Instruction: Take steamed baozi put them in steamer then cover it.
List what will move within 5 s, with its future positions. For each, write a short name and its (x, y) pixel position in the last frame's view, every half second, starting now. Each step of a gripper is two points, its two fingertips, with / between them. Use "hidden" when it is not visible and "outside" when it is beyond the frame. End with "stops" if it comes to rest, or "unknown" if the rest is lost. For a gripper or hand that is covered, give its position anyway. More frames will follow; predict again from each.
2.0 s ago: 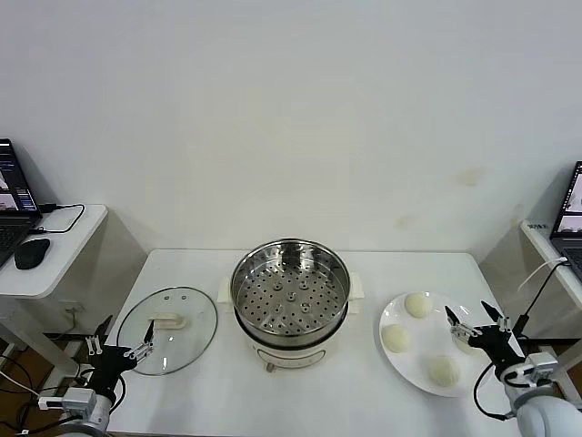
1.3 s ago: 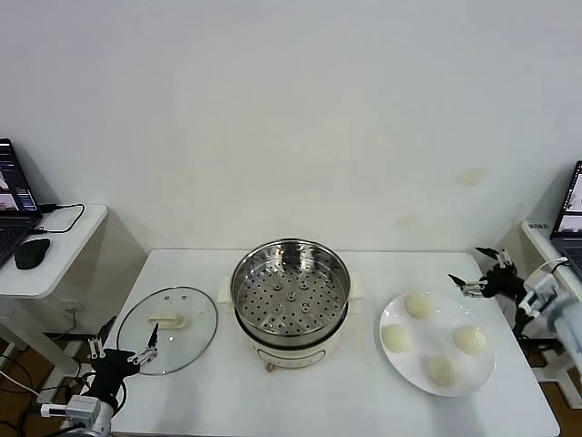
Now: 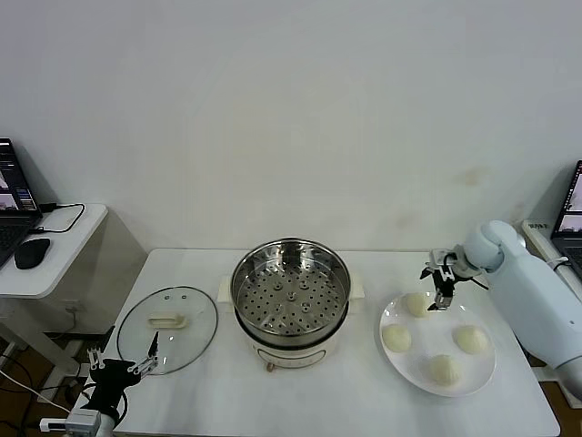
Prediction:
white baozi: (418, 304) (418, 304) (418, 304) (417, 303) (419, 298) (407, 274) (368, 237) (332, 233) (308, 245) (284, 256) (285, 263)
robot's right gripper: (424, 284)/(430, 314) (421, 290)/(427, 320) (419, 291)/(424, 320) (420, 293)/(423, 318) (423, 292)/(426, 312) (408, 262)/(411, 282) (355, 223)/(364, 243) (308, 224)/(326, 239) (283, 242)/(305, 251) (275, 258)/(298, 265) (277, 265)/(299, 271)

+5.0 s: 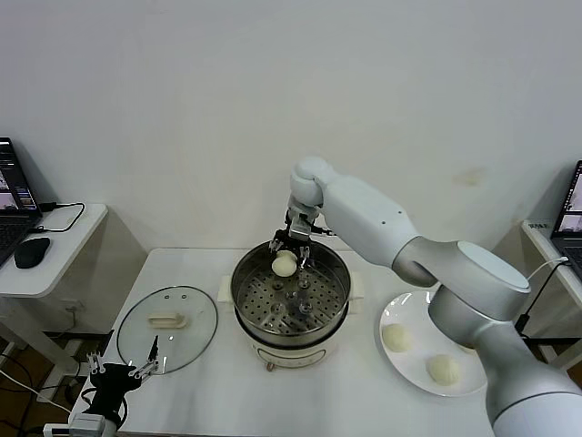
white baozi: (396, 338) (396, 338) (396, 338) (396, 338) (396, 338) (396, 338) (396, 338) (396, 338) (396, 337) (396, 331) (400, 303)
robot's left gripper: (114, 331)/(158, 337) (115, 332)/(159, 337) (123, 329)/(165, 336) (130, 330)/(172, 338) (133, 334)/(174, 343) (133, 338)/(174, 346) (133, 339)/(174, 347) (133, 341)/(173, 349) (133, 340)/(173, 348) (135, 340)/(175, 348) (136, 335)/(176, 343)
robot's right gripper: (277, 265)/(299, 271) (274, 259)/(304, 269) (289, 229)/(317, 251) (369, 222)/(383, 256) (415, 274)/(426, 309) (418, 310)/(427, 344) (406, 319)/(413, 351) (397, 323)/(404, 355) (395, 324)/(402, 356) (400, 328)/(404, 351) (411, 306)/(416, 329)

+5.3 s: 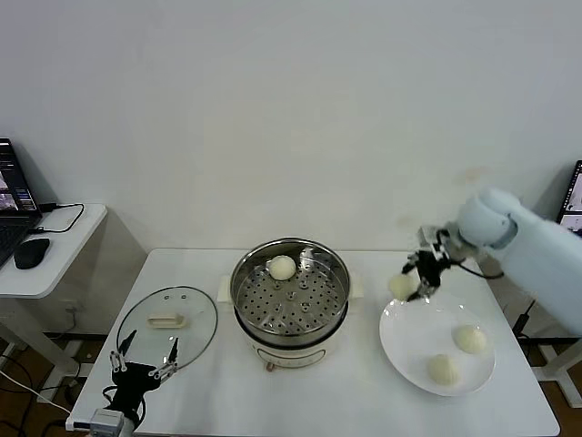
white baozi: (402, 287) (347, 271) (293, 255) (269, 271) (258, 287) (256, 292) stops
robot's left gripper: (137, 332)/(178, 340) (135, 327)/(176, 334) (130, 325)/(173, 332) (130, 322)/(172, 329) (130, 320)/(172, 327) (132, 319)/(174, 325) (136, 320)/(178, 326) (142, 325)/(184, 332) (143, 332)/(185, 339) (143, 336)/(185, 343) (146, 338)/(187, 345)
robot's right gripper: (399, 272)/(405, 296) (344, 243)/(350, 267) (293, 250)/(299, 273) (270, 268)/(275, 289) (260, 282)/(265, 303) (259, 283)/(263, 307) (270, 262)/(276, 293) (346, 249)/(356, 283) (418, 289)/(431, 324) (438, 330)/(453, 365) (443, 350)/(457, 385)

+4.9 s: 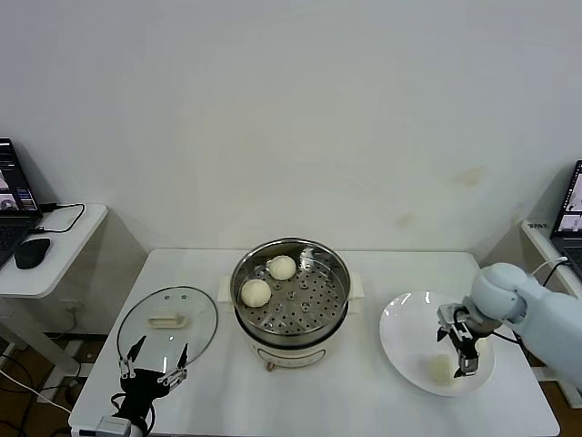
white baozi: (444, 370) (444, 370) (444, 370) (445, 365) (436, 325) (370, 249) (306, 233) (291, 263) (284, 290) (285, 308) (285, 318)
robot's left gripper: (146, 338)/(187, 345) (147, 339)/(188, 346) (147, 340)/(187, 348) (148, 339)/(188, 347) (146, 334)/(187, 341) (139, 331)/(181, 337) (136, 327)/(178, 333) stops
robot's right gripper: (442, 347)/(457, 382) (444, 355)/(458, 390) (441, 355)/(453, 390) (444, 361)/(452, 385) (430, 313)/(438, 336) (361, 239)/(369, 261) (298, 231)/(316, 250) (280, 266)/(305, 275) (273, 295)/(299, 297) (276, 317)/(302, 317) (271, 322)/(302, 323)

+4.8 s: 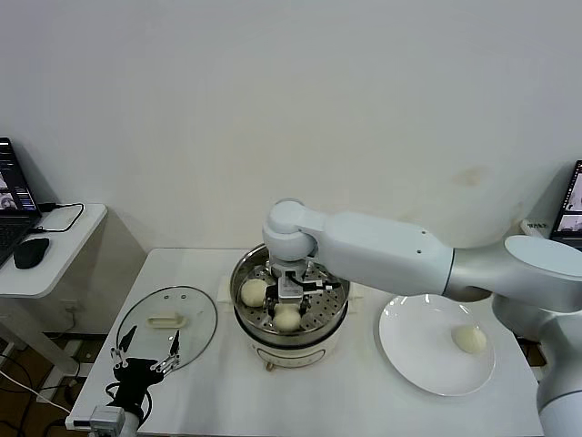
white baozi: (470, 339) (470, 339) (470, 339) (470, 339) (470, 339) (470, 339) (470, 339) (469, 339) (468, 337) (467, 330) (434, 293)
robot's left gripper: (137, 327)/(179, 332) (137, 328)/(179, 333) (145, 325)/(186, 332) (155, 329)/(195, 337) (161, 336)/(201, 344) (161, 341)/(200, 350) (162, 344)/(200, 353) (162, 343)/(200, 352) (162, 343)/(200, 352) (168, 343)/(205, 352) (162, 336)/(201, 344)
robot's right gripper: (276, 322)/(302, 322) (267, 312)/(304, 316) (300, 251)/(333, 275) (392, 241)/(407, 276) (450, 277)/(460, 311) (468, 309)/(479, 342) (468, 321)/(480, 352) (466, 327)/(477, 358) (465, 326)/(476, 357) (470, 326)/(477, 348) (439, 286)/(445, 308)

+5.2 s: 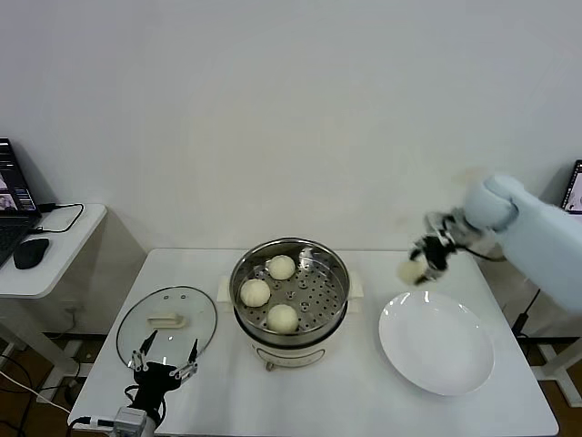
white baozi: (413, 271) (346, 241) (316, 256) (315, 269) (315, 282) stops
robot's left gripper: (159, 332)/(198, 341) (150, 323)/(191, 331) (150, 318)/(191, 326) (149, 319)/(189, 326) (150, 320)/(191, 327) (151, 321)/(191, 328) (153, 326)/(193, 332) (152, 323)/(193, 329) (145, 316)/(186, 322) (129, 301)/(167, 316) (150, 311)/(164, 332)
robot's right gripper: (410, 264)/(416, 285) (345, 236)/(350, 258) (319, 249)/(324, 270) (318, 266)/(322, 286) (318, 276)/(321, 297) (319, 266)/(323, 296) (332, 226)/(327, 259) (385, 195)/(361, 223) (448, 225)/(413, 235) (486, 282)/(451, 280) (500, 304)/(463, 298)

